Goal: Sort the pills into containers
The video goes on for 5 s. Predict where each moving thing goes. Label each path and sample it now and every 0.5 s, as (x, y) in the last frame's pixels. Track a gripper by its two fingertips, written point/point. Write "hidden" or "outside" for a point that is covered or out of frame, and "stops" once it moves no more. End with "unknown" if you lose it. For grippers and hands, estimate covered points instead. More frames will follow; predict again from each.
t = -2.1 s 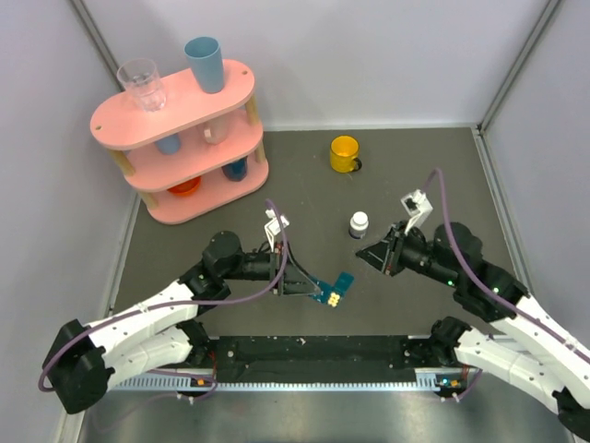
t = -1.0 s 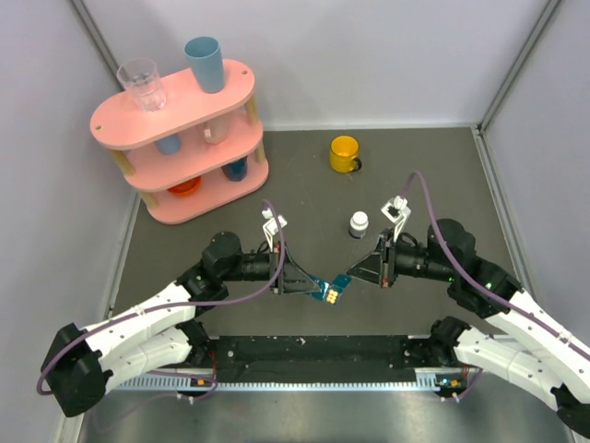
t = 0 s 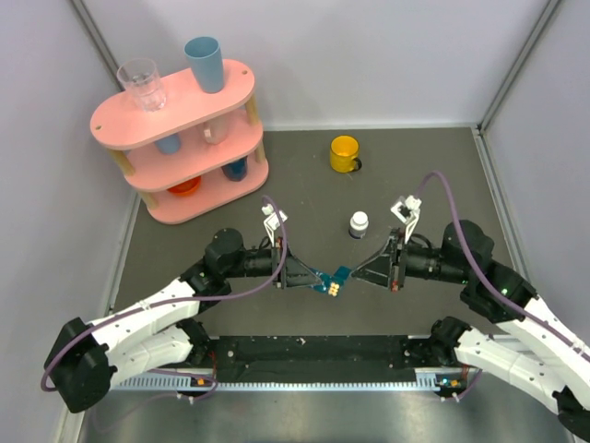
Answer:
teal pill organizer: (325, 283) (325, 284) (326, 283) (329, 280) (332, 278) (332, 277) (334, 275) (334, 272) (335, 265) stops
robot's left gripper: (320, 279)/(321, 280) (319, 280)/(320, 282) (320, 280)/(321, 281) (323, 274)/(325, 276) (324, 273)/(326, 275) (326, 272)/(327, 273) (326, 271)/(328, 272) (327, 265)/(328, 267) (328, 258)/(329, 259) stops
robot's right gripper: (349, 272)/(349, 271) (351, 255)/(351, 255) (346, 268)/(346, 268) (345, 282)/(345, 282) (344, 284)/(344, 284) (340, 284)/(340, 283) (343, 280)/(347, 276) (348, 270)/(359, 260) (342, 272)/(350, 264) (340, 267)/(343, 263) (340, 267)/(343, 263)

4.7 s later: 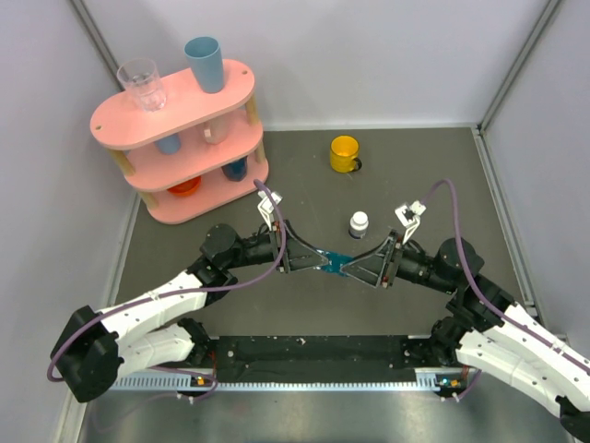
teal pill organizer: (335, 262) (335, 262) (335, 263) (334, 263) (333, 262) (333, 261) (323, 260) (317, 258) stops
robot's left gripper: (328, 257)/(328, 259) (328, 257)/(328, 259) (328, 257)/(328, 259) (327, 257)/(327, 259) (326, 256)/(326, 258) (326, 256)/(326, 258) (318, 258)/(320, 259) (312, 256)/(317, 256) (315, 252)/(320, 252) (302, 249)/(321, 249) (267, 235)/(294, 233)
robot's right gripper: (340, 267)/(343, 263) (340, 267)/(343, 263) (339, 268)/(341, 266) (338, 269)/(341, 266) (337, 271)/(339, 268) (336, 274)/(341, 266) (346, 264)/(359, 255) (357, 264)/(372, 256) (358, 267)/(374, 259) (359, 267)/(376, 259) (363, 263)/(389, 255)

